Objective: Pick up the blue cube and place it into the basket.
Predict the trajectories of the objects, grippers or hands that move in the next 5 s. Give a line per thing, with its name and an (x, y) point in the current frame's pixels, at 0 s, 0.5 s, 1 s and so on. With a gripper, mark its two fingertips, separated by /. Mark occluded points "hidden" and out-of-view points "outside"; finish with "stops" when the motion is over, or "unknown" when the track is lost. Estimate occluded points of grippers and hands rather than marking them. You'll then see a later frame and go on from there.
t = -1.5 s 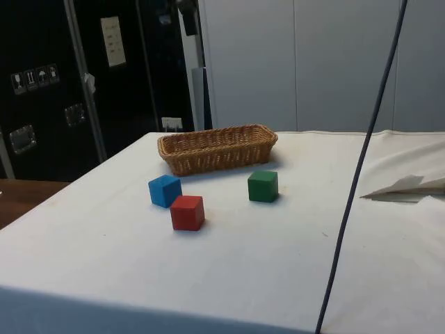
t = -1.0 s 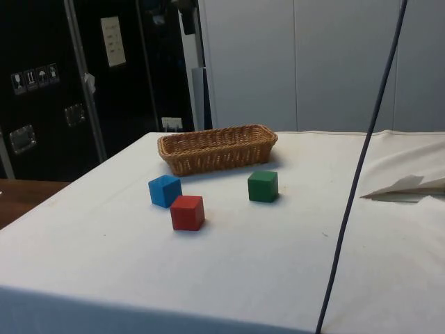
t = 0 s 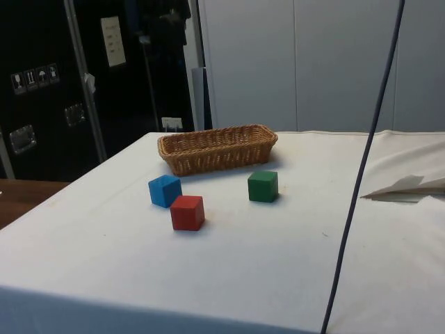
black robot gripper: (148, 61)/(181, 46) (144, 77)/(178, 62) (139, 93)/(174, 78) (131, 118)/(168, 102) (132, 137)/(169, 122) (139, 151)/(175, 136) (140, 168)/(176, 150) (145, 175)/(180, 160) (146, 189)/(180, 175) (148, 201)/(181, 185) (149, 204)/(181, 188)

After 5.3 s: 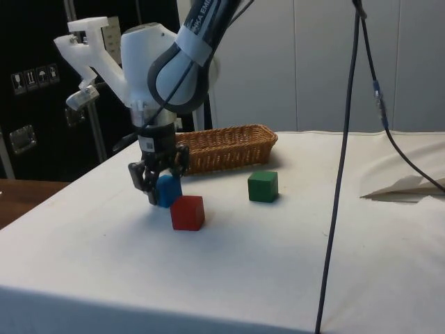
blue cube: (166, 191) (164, 190) (159, 165) (159, 148) (165, 133) (173, 126) (181, 120) (187, 118) (192, 119) (198, 119) (202, 121)
black robot gripper: (154, 204)/(177, 191) (153, 202)/(175, 191) (149, 177)/(170, 166) (149, 161)/(170, 150) (155, 146)/(175, 135) (163, 138)/(183, 127) (171, 132)/(191, 122) (178, 130)/(197, 120) (184, 130)/(201, 120) (190, 130)/(206, 121) (194, 132)/(211, 123)

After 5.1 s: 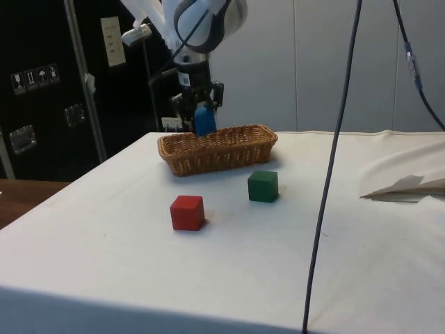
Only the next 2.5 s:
blue cube: (203, 122) (212, 129) (215, 141) (215, 142) stops
black robot gripper: (195, 132)/(211, 123) (204, 139)/(220, 131) (207, 151)/(223, 143) (202, 144)/(224, 135) (198, 137)/(225, 126) (194, 129)/(225, 118)

